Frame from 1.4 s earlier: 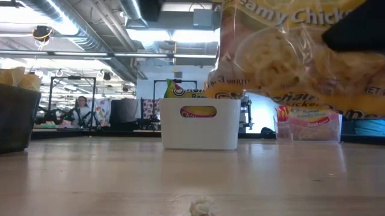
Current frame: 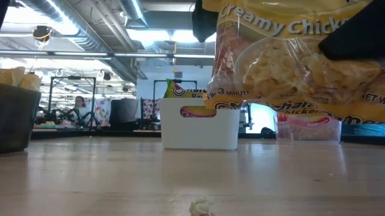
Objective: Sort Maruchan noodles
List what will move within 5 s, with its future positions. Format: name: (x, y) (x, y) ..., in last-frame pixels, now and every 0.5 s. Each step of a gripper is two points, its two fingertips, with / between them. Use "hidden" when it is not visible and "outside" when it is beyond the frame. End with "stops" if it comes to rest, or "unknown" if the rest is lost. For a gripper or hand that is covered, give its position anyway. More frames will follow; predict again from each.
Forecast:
yellow creamy chicken ramen packet: (304, 41) (301, 41) (253, 41) (194, 41) (56, 15) hidden hidden hidden hidden hidden hidden
robot's left gripper: (288, 33)/outside (293, 61)/(315, 32) (292, 53)/(308, 29) (202, 42)/(200, 19) outside outside outside outside outside outside outside
robot's right gripper: (318, 55)/(298, 72) (318, 59)/(299, 75) (328, 47)/(296, 75) outside/(329, 13) outside/(336, 21) outside/(328, 26) outside/(315, 31) outside/(317, 33) outside/(313, 35) outside/(312, 30) outside/(304, 2)

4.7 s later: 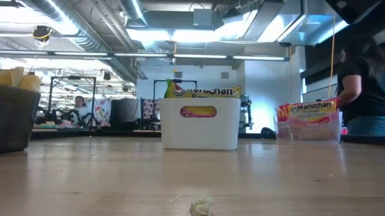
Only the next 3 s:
robot's left gripper: outside (76, 16)/(72, 4) (119, 25)/(119, 25) (112, 43)/(112, 43) (103, 50)/(103, 50) (101, 58)/(101, 58) (101, 58)/(101, 58)
robot's right gripper: outside outside/(305, 10) (296, 32)/(296, 32) (297, 44)/(296, 44) (303, 57)/(303, 57) (307, 55)/(307, 56) (307, 56)/(307, 56)

